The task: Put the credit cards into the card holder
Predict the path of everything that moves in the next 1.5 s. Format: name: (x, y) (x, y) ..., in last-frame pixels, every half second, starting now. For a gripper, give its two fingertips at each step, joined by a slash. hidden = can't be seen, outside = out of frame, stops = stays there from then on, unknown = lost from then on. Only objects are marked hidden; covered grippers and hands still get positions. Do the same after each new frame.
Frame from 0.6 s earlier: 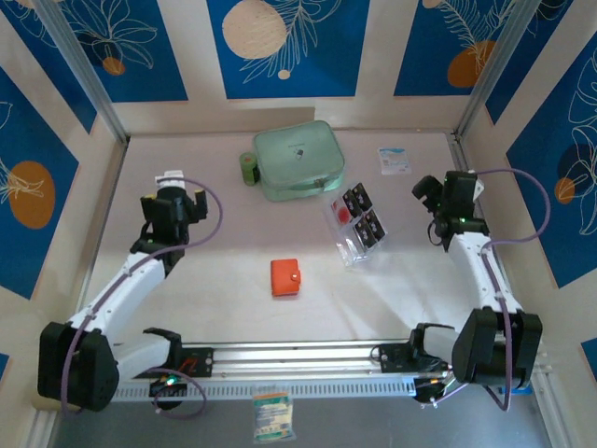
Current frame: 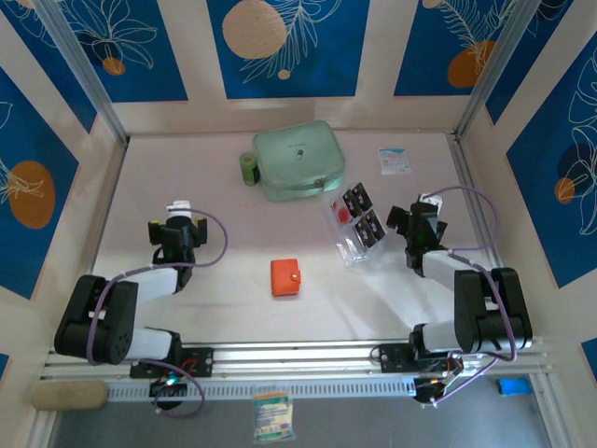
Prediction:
robot's left gripper: (159, 222)/(193, 220) (173, 215)/(205, 215) stops
robot's right gripper: (402, 211)/(433, 222) (391, 208)/(422, 213) (384, 203)/(415, 205) (384, 205)/(414, 207)

